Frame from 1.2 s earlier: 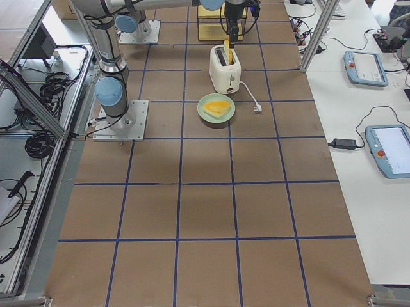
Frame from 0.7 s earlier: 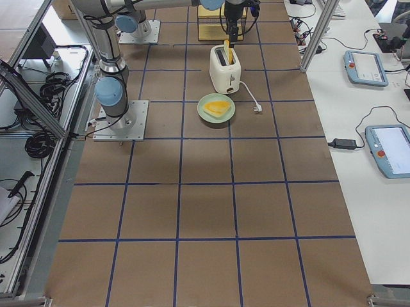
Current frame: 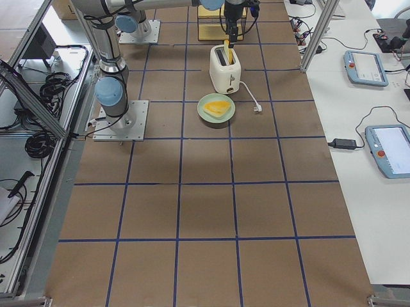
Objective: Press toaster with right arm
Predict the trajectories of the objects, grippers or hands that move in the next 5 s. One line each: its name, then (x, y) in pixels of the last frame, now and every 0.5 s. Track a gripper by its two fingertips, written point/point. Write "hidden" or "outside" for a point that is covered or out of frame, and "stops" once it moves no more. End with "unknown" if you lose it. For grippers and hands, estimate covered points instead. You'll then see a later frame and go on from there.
black robot gripper: (231, 48)/(231, 46) (232, 49)/(233, 47) (234, 51)/(235, 50) (237, 54)/(239, 54) (235, 70)/(237, 70) (233, 76)/(235, 76) (233, 79)/(235, 79) (233, 81)/(234, 81) (233, 82)/(234, 82) (233, 84)/(234, 84) (232, 86)/(234, 86)

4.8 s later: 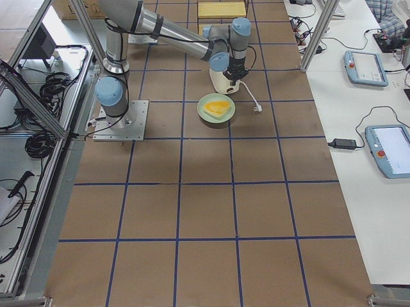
black robot gripper: (233, 86)/(234, 86) (232, 87)/(234, 87) (232, 86)/(234, 86) (233, 85)/(234, 85) (232, 72)/(234, 72) (231, 59)/(233, 59) (229, 43)/(231, 42) (229, 47)/(231, 46) (230, 51)/(231, 49) stops

